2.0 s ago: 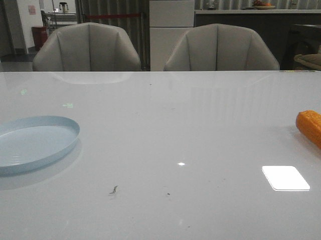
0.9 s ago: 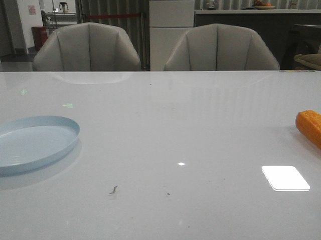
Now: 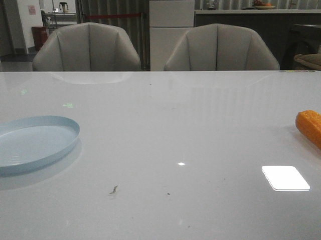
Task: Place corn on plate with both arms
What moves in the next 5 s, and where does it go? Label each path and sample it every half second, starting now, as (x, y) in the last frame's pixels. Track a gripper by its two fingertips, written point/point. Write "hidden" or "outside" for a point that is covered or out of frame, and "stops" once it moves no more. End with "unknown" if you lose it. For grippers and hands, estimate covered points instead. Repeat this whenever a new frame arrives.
light blue plate: (22, 144) (22, 144) (22, 144) (22, 144) (22, 144) (22, 144) (34, 134) (81, 78) (144, 109) (164, 139) (166, 145)
robot's left gripper: outside outside outside outside outside outside outside (28, 75)/(34, 73) (103, 102)/(109, 100) (119, 137)/(127, 135) (113, 115)/(127, 111)

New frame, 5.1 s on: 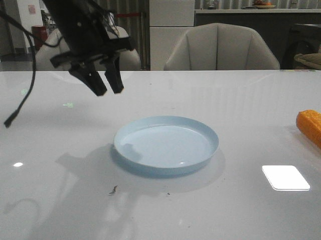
orange corn cob: (320, 131) (320, 131) (320, 131) (320, 131) (320, 131) (317, 115) (265, 90) (210, 104) (175, 138) stops
robot's left gripper: (106, 94)/(120, 92) outside outside outside outside outside outside outside outside stops
robot's right gripper: outside outside outside outside (311, 134)/outside (309, 139)/outside (260, 83)/(282, 82) (160, 93)/(180, 88) (156, 150)/(177, 142) (152, 135)/(176, 127) (188, 34)/(215, 35)

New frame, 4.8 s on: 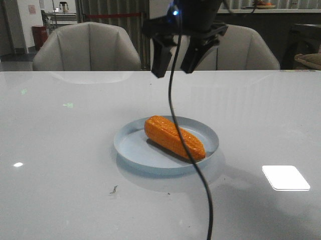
robot's right gripper: (157, 78)/(182, 74) outside outside outside stops

